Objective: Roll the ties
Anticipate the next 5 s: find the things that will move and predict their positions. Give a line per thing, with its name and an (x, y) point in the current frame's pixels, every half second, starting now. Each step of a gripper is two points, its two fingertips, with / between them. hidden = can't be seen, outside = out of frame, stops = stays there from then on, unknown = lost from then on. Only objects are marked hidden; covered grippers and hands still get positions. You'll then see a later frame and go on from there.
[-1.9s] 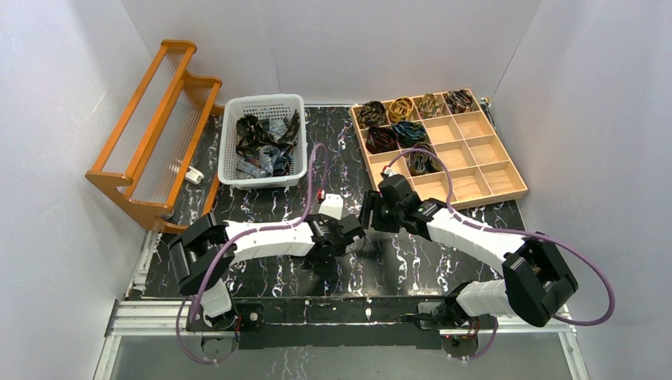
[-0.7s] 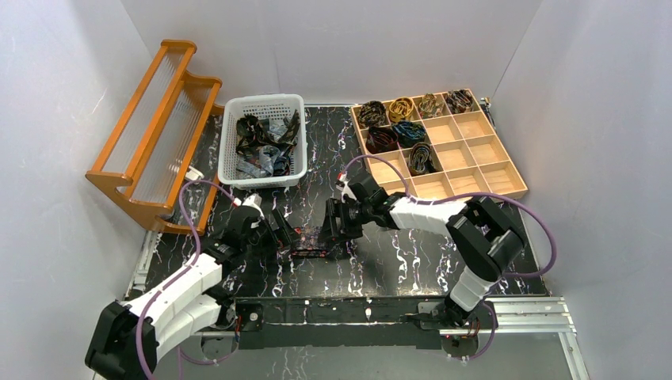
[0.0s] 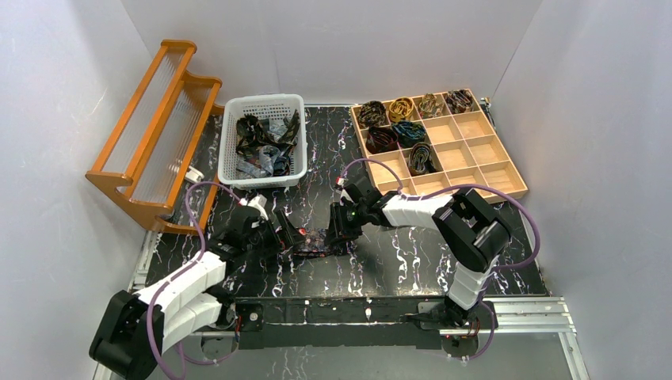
robot's left gripper: (286, 249)/(304, 238) (295, 245)/(311, 237) (302, 248)/(313, 240) (306, 249)/(313, 243) (308, 248)/(311, 246) (308, 250)/(309, 250) (304, 248)/(314, 243) (299, 245)/(316, 237) (287, 257)/(303, 247) (298, 253)/(309, 244) (301, 249)/(311, 241)
robot's right gripper: (326, 242)/(333, 243) (326, 243)/(331, 244) (327, 244)/(331, 245) (326, 244)/(330, 245) (326, 245)/(329, 246) (328, 237)/(342, 237) (318, 223)/(332, 218) (315, 234)/(324, 232) (317, 232)/(329, 230) (314, 242)/(326, 239) (312, 243)/(322, 241)

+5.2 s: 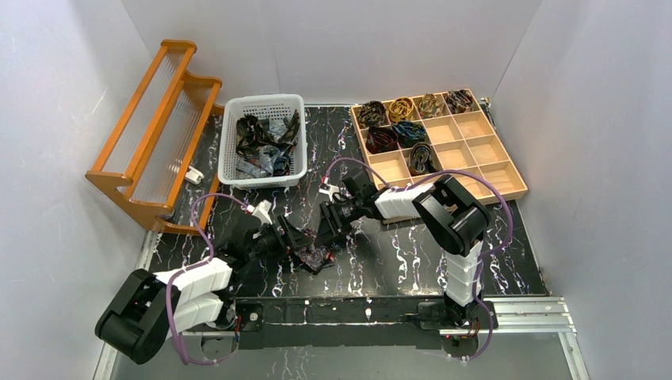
robot's left gripper: (301, 249)/(311, 241) (302, 250)/(310, 244) (305, 251)/(312, 245) (307, 249)/(310, 247) (308, 249)/(310, 247) (308, 249)/(311, 248) (306, 250)/(314, 245) (289, 248)/(309, 239) (288, 242)/(310, 237) (295, 239)/(315, 235) (301, 242)/(319, 239)
robot's right gripper: (314, 245)/(321, 244) (314, 245)/(320, 245) (314, 247)/(317, 248) (314, 248)/(316, 249) (317, 233)/(327, 230) (310, 242)/(317, 237) (311, 250)/(315, 245) (313, 239)/(323, 233) (322, 264)/(341, 267) (319, 266)/(329, 270) (320, 259)/(326, 260)

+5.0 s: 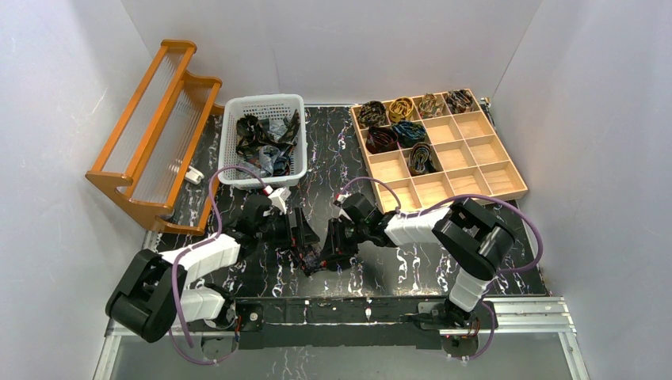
dark red-patterned tie: (310, 258) (311, 257) (312, 256) (314, 252) (318, 245) (321, 238) (321, 231) (322, 232) (338, 215) (376, 168) (379, 164)
robot's left gripper: (301, 243)/(319, 239) (310, 246)/(319, 242) (312, 246)/(317, 244) (315, 240)/(319, 238) (318, 239)/(321, 237) (320, 230)/(323, 229) (319, 224)/(322, 224) (315, 219)/(322, 221) (284, 211)/(303, 207) (274, 219)/(295, 214) (272, 221)/(295, 216)
robot's right gripper: (320, 259)/(326, 260) (320, 260)/(326, 261) (317, 257)/(329, 258) (325, 244)/(337, 239) (320, 247)/(326, 239) (319, 246)/(321, 241) (316, 241)/(317, 241) (316, 241)/(317, 241) (334, 224)/(338, 224) (373, 174)/(380, 177) (377, 165)/(384, 169)

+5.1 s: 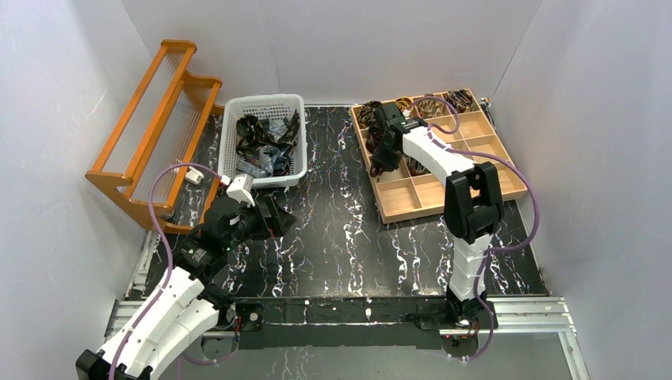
robot's right gripper: (378, 165)/(384, 169) (387, 161)/(393, 166) (385, 166)/(390, 171) (384, 172)/(389, 177) (384, 172)/(390, 176) (378, 167)/(395, 178) (376, 158)/(401, 172) (382, 159)/(408, 168) (389, 149)/(412, 148) (395, 155)/(416, 151) (394, 157)/(403, 155)

